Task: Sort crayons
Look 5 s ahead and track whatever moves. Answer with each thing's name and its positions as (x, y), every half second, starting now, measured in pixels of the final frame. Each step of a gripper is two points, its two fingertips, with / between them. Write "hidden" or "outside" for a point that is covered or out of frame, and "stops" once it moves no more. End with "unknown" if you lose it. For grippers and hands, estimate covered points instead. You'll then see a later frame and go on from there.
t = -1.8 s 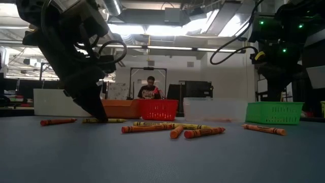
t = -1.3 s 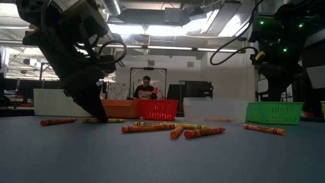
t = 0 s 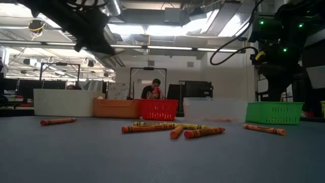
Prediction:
yellow crayon: (113, 54) (85, 70) (79, 80) hidden hidden hidden hidden hidden hidden hidden hidden
robot's left gripper: (115, 54)/(115, 54) (88, 70)/(88, 70) (79, 79)/(79, 79) (76, 92)/(76, 92) (75, 96)/(75, 96) stops
robot's right gripper: (272, 101)/(276, 100) (272, 101)/(276, 100) (267, 100)/(272, 99) (267, 100)/(271, 99) (267, 100)/(271, 99) (267, 100)/(271, 99) (260, 88)/(265, 88) (243, 63)/(245, 68) (265, 69)/(262, 75) (268, 92)/(270, 96) (255, 108)/(258, 110)

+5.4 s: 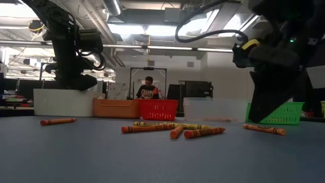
light orange crayon: (264, 130) (265, 129) (266, 129) (264, 128) (264, 128) (235, 100) (224, 96) (212, 92) (210, 91) (212, 114) (212, 119)
robot's right gripper: (249, 121)/(252, 123) (242, 122)/(247, 122) (244, 133)/(248, 132) (245, 132)/(246, 132) (245, 132)/(246, 132) (221, 103)/(221, 103) (200, 88)/(200, 88) (203, 92)/(203, 92) stops

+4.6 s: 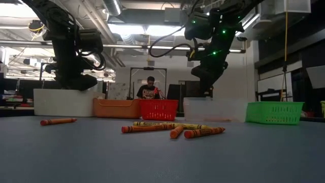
red-orange crayon: (58, 121) (58, 121) (58, 121) (58, 121) (58, 121) (59, 121) (59, 121) (64, 118) (91, 100) (118, 82) (140, 54)
red-orange crayon: (204, 133) (204, 133) (204, 133) (204, 133) (204, 133) (204, 133) (205, 133) (206, 133) (208, 133) stops
orange crayon: (177, 132) (177, 132) (177, 132) (177, 132) (177, 132) (177, 132) (177, 132) (178, 132) (181, 132) (183, 132) (180, 132)
robot's left gripper: (73, 95)/(77, 97) (73, 95)/(77, 97) (97, 83)/(102, 83) (94, 87)/(98, 83) (76, 85)/(81, 80) (57, 109)/(63, 107) (57, 125)/(63, 124) (58, 126)/(60, 126) (62, 125)/(63, 125) (115, 93)/(115, 92) (143, 54)/(144, 54)
robot's right gripper: (203, 93)/(206, 91) (202, 93)/(206, 91) (202, 93)/(206, 91) (202, 93)/(205, 91) (202, 94)/(205, 92) (201, 94)/(204, 93) (201, 94)/(204, 93) (200, 94)/(203, 92) (199, 78)/(201, 76) (192, 62)/(189, 62) (165, 21)/(163, 24)

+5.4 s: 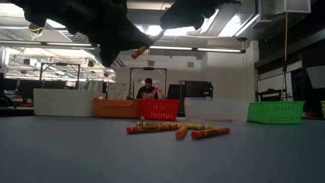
red-orange crayon: (149, 44) (151, 39) (153, 32) (154, 32) (159, 35) (186, 44) (243, 58) (266, 76) hidden hidden hidden
robot's left gripper: (150, 46)/(150, 46) (154, 39)/(154, 39) (159, 26)/(159, 25) (158, 27)/(159, 27) (159, 30)/(159, 29) (158, 34)/(160, 27) (156, 41)/(158, 34) (156, 41)/(158, 34) (156, 40)/(158, 33) (157, 50)/(158, 44) (153, 94)/(155, 93)
robot's right gripper: (162, 22)/(163, 27) (160, 19)/(162, 25) (159, 18)/(162, 24) (160, 20)/(161, 21) (161, 21)/(161, 22) (184, 38)/(184, 38) (244, 54)/(244, 54) (267, 80)/(267, 79) (269, 87)/(269, 87) (268, 90)/(271, 88) (267, 90)/(272, 87)

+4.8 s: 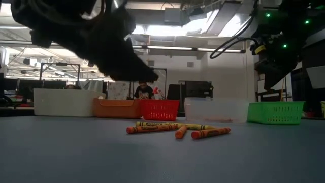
yellow crayon: (157, 124) (157, 124) (157, 124) (159, 124) (158, 123) (155, 111) (144, 69) (118, 74) (93, 80) (73, 84) (77, 87)
yellow crayon: (192, 127) (192, 127) (192, 127) (195, 126) (198, 125) (201, 124) stops
robot's left gripper: (155, 79)/(157, 76) (150, 109)/(151, 109) (147, 124)/(147, 126) (144, 131)/(144, 132) (143, 132)/(143, 132) (147, 111)/(147, 111) (133, 63)/(133, 62) (103, 61)/(103, 61) (75, 77)/(76, 77) (70, 82)/(72, 84) (70, 84)/(74, 86)
robot's right gripper: (267, 90)/(272, 87) (267, 90)/(272, 87) (263, 90)/(269, 87) (263, 90)/(269, 87) (264, 92)/(270, 89) (261, 93)/(266, 92) (241, 86)/(244, 87) (216, 59)/(218, 66) (209, 53)/(207, 61) (205, 76)/(200, 82) (221, 104)/(211, 106)

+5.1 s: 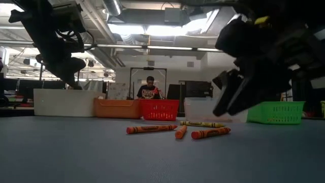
red-orange crayon: (210, 133) (210, 133) (209, 132) (202, 131) (201, 108) (202, 70) (213, 50) (238, 62) (253, 74) hidden hidden
orange crayon: (181, 132) (181, 132) (177, 132) (166, 131) (160, 130) (158, 130) stops
robot's left gripper: (71, 84)/(74, 86) (71, 84)/(75, 86) (71, 84)/(75, 86) (71, 84)/(75, 86) (71, 85)/(75, 87) (92, 80)/(96, 79) (108, 64)/(111, 61) (116, 62)/(118, 58) (131, 69)/(132, 63) (137, 76)/(138, 69) (144, 84)/(145, 78)
robot's right gripper: (223, 112)/(213, 113) (226, 136)/(214, 134) (225, 136)/(213, 133) (221, 135)/(217, 134) (219, 135)/(219, 135) (217, 87)/(216, 87) (225, 53)/(225, 53) (250, 64)/(250, 63) (267, 75)/(267, 75) (276, 79)/(277, 79) (276, 79)/(277, 79)

